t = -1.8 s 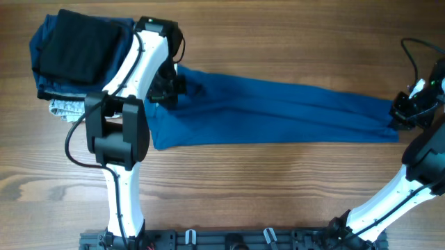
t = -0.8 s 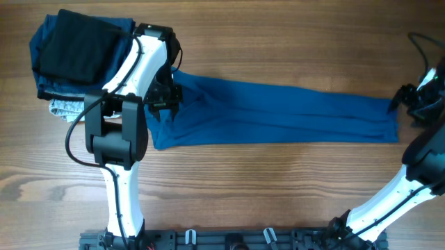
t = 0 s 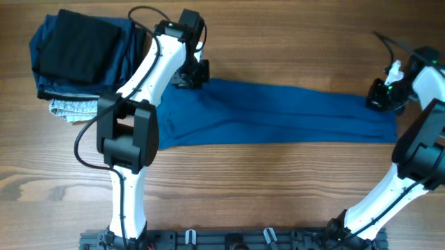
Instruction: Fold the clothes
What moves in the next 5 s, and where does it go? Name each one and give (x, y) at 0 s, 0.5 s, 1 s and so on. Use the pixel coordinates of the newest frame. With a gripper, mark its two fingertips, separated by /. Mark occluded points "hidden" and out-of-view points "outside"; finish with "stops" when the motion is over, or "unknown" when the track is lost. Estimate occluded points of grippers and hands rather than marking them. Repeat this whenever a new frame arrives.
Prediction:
blue shirt: (260, 115) (265, 106) (264, 99) (259, 97) stops
robot's left gripper: (197, 88)/(199, 88) (194, 83)/(195, 83) (198, 70)/(198, 70) (179, 33)/(181, 33) (126, 37)/(149, 33) (121, 39)/(155, 32) stops
robot's right gripper: (366, 105)/(366, 105) (374, 88)/(374, 88) (380, 77)/(380, 77) (307, 54)/(307, 54) (233, 72)/(233, 72) (214, 90)/(228, 79) (212, 86)/(218, 74) (214, 84)/(214, 84) (213, 99)/(213, 99) (201, 115)/(201, 115) (196, 120)/(206, 117)

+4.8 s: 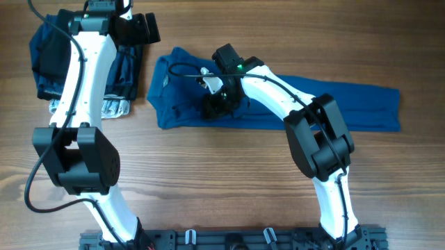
blue shirt: (259, 97) (259, 97) (259, 97) (259, 97) (259, 97) (259, 97) (259, 97) (261, 99) (264, 101) (266, 101) (269, 102)
robot's right gripper: (200, 119)/(203, 118) (199, 108)/(209, 106) (239, 96)/(240, 96) (271, 101)/(271, 101) (288, 111)/(288, 111) (299, 128)/(299, 128) (305, 110)/(305, 110) (322, 115)/(323, 116) (345, 133)/(345, 133) (361, 122)/(361, 122) (381, 136)/(382, 136)

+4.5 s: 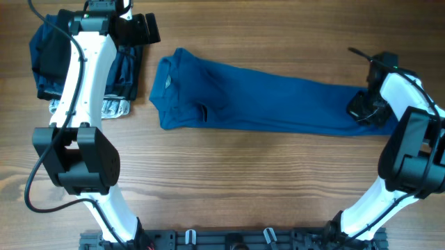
robot's right gripper: (361, 122)/(361, 122) (381, 136)/(382, 136) (388, 107)/(396, 113) (408, 94)/(418, 99) (387, 100)/(397, 104) (389, 100)/(402, 106) (390, 101)/(399, 105) (392, 102)/(392, 102) (398, 91)/(398, 91) (391, 72)/(393, 72) (393, 72)/(411, 76)

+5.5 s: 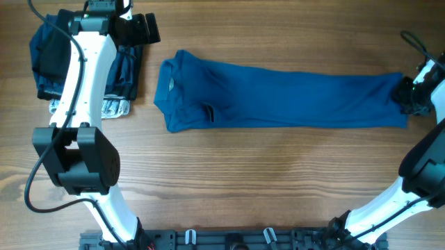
blue shirt: (273, 96) (276, 98) (278, 99) (278, 99) (278, 99) (281, 98) (289, 96) (282, 94) (257, 94) (252, 94) (250, 95)
robot's right gripper: (393, 97)/(403, 103) (403, 119)/(406, 122) (400, 112)/(409, 118) (404, 100)/(418, 104) (397, 104)/(409, 108) (403, 104)/(403, 105) (422, 93)/(423, 93) (386, 65)/(387, 66) (312, 67)/(313, 68) (283, 80)/(284, 80) (280, 77)/(280, 77)

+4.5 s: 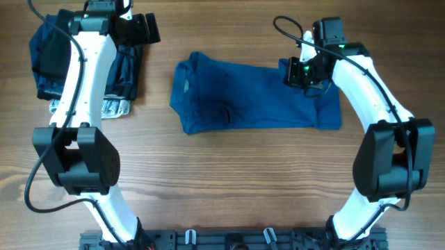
robot's right gripper: (283, 80)/(284, 80) (280, 77)/(280, 77) (274, 79)/(276, 79) (268, 72)/(280, 75) (294, 77)/(294, 77) (286, 93)/(287, 93) (276, 112)/(277, 112) (265, 79)/(267, 78) (264, 110)/(265, 109) (262, 114)/(263, 113) (261, 73)/(262, 73)

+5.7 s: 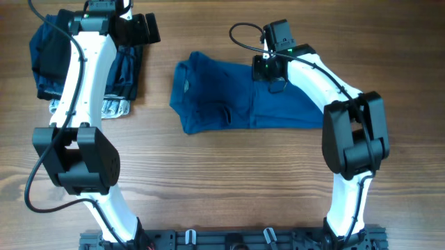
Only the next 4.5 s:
blue shirt: (249, 95) (249, 95) (249, 95) (249, 95) (259, 94) (307, 90) (310, 86) (293, 86) (288, 89) (287, 90)
robot's right gripper: (257, 71)/(258, 71) (254, 59)/(263, 59) (356, 70)/(376, 74) (322, 95)/(335, 97) (324, 97)/(325, 97) (385, 88)/(385, 89) (363, 54)/(363, 55) (296, 63)/(297, 63) (265, 73)/(270, 72) (276, 60)/(279, 60)

